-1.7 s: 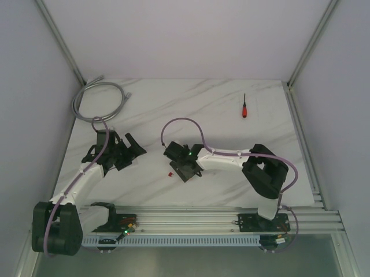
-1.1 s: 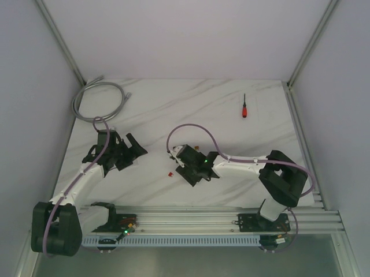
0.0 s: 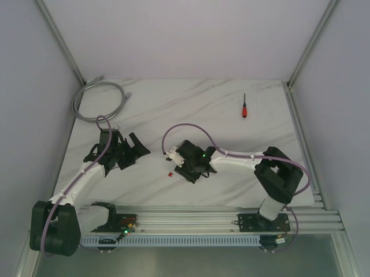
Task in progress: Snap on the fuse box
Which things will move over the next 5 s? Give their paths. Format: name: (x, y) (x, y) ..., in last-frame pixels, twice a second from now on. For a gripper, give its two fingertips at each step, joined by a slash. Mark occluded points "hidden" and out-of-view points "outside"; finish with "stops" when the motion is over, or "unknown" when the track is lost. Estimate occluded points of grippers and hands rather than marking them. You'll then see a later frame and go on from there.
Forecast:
orange blade fuse: hidden hidden hidden hidden hidden hidden hidden (181, 149) (181, 144) (182, 139) (183, 138)
robot's left gripper: (135, 161)/(149, 152) (136, 161)/(150, 152) (137, 161)/(151, 152) (147, 160)/(160, 152) (170, 156)/(179, 153) (179, 155)/(182, 154) (181, 155)/(182, 154) (181, 153)/(181, 153) (177, 141)/(177, 141) (181, 137)/(181, 137) (181, 135)/(181, 135)
robot's right gripper: (188, 180)/(191, 175) (189, 180)/(192, 175) (188, 179)/(191, 175) (190, 176)/(192, 173) (184, 159)/(186, 155) (182, 160)/(185, 156) (181, 158)/(183, 155) (180, 158)/(184, 153) (184, 147)/(190, 144) (184, 137)/(186, 136) (185, 135)/(185, 134)

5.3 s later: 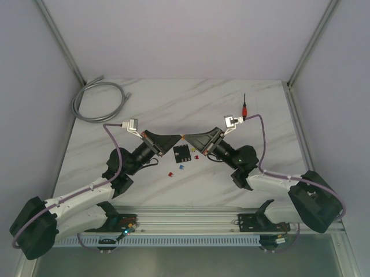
orange blade fuse: (183, 137) (181, 137) (180, 129) (187, 132) hidden hidden hidden hidden hidden hidden hidden
robot's left gripper: (181, 135)/(181, 135) (180, 134)/(180, 134) (165, 136)/(171, 134) (150, 134)/(167, 133) (148, 142)/(164, 139) (156, 151)/(169, 146) (166, 155)/(176, 151) (170, 155)/(177, 152) (172, 156)/(178, 153) stops
robot's right gripper: (184, 136)/(184, 136) (183, 135)/(183, 135) (181, 128)/(181, 128) (190, 131)/(190, 131) (191, 138)/(191, 138) (186, 142)/(186, 142) (187, 144)/(187, 144) stops

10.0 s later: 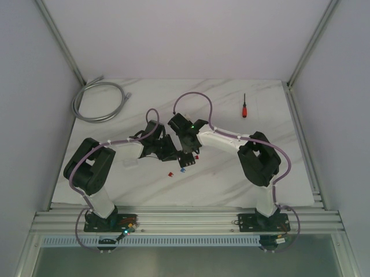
robot's left gripper: (177, 159)/(181, 156) (177, 159)/(181, 157) (177, 159)/(181, 157) (177, 159)/(181, 157) (177, 159)/(181, 157) (177, 159)/(181, 157) (177, 159)/(181, 157) (176, 158)/(181, 156) (168, 161)/(176, 157) (152, 171)/(166, 164) (146, 172)/(160, 163)
robot's right gripper: (190, 151)/(191, 151) (191, 151)/(191, 151) (190, 152)/(190, 152) (190, 151)/(190, 151) (189, 150)/(192, 149) (189, 149)/(190, 148) (190, 152)/(190, 152) (190, 151)/(190, 151) (185, 153)/(193, 150) (179, 172)/(187, 166) (180, 173)/(185, 167)

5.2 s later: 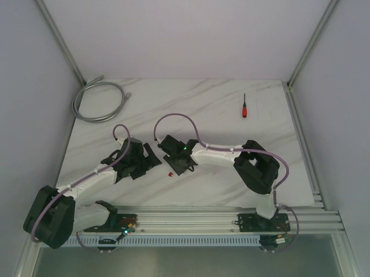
blue blade fuse: hidden hidden hidden hidden hidden hidden hidden hidden (178, 137) hidden (191, 147)
robot's left gripper: (145, 172)/(160, 162) (145, 172)/(160, 162) (146, 172)/(160, 162) (146, 169)/(161, 160) (157, 155)/(168, 150) (170, 149)/(177, 147) (176, 145)/(181, 145) (178, 143)/(178, 143) (178, 140)/(178, 140) (190, 148)/(190, 148) (190, 150)/(190, 150)
robot's right gripper: (179, 171)/(183, 167) (179, 173)/(183, 169) (179, 174)/(184, 170) (180, 173)/(183, 170) (179, 149)/(182, 148) (178, 142)/(182, 142) (177, 140)/(180, 140) (176, 140)/(180, 140) (184, 135)/(190, 132) (187, 145)/(189, 139) (192, 147)/(193, 142)

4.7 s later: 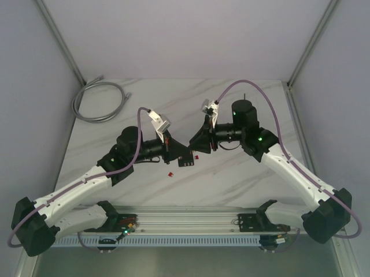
robot's left gripper: (190, 149)/(190, 149) (191, 150)/(191, 150) (192, 152)/(192, 152) (192, 152)/(192, 152) (192, 152)/(192, 152) (177, 149)/(181, 149) (176, 152)/(181, 151) (179, 159)/(183, 157) (176, 162)/(183, 159) (164, 162)/(177, 155) (163, 162)/(177, 154)
robot's right gripper: (188, 147)/(189, 142) (192, 147)/(192, 144) (192, 147)/(192, 145) (193, 148)/(193, 146) (193, 149)/(193, 148) (198, 145)/(198, 145) (199, 150)/(199, 149) (191, 149)/(192, 149) (192, 152)/(192, 151) (190, 150)/(190, 149) (189, 150)/(189, 149)

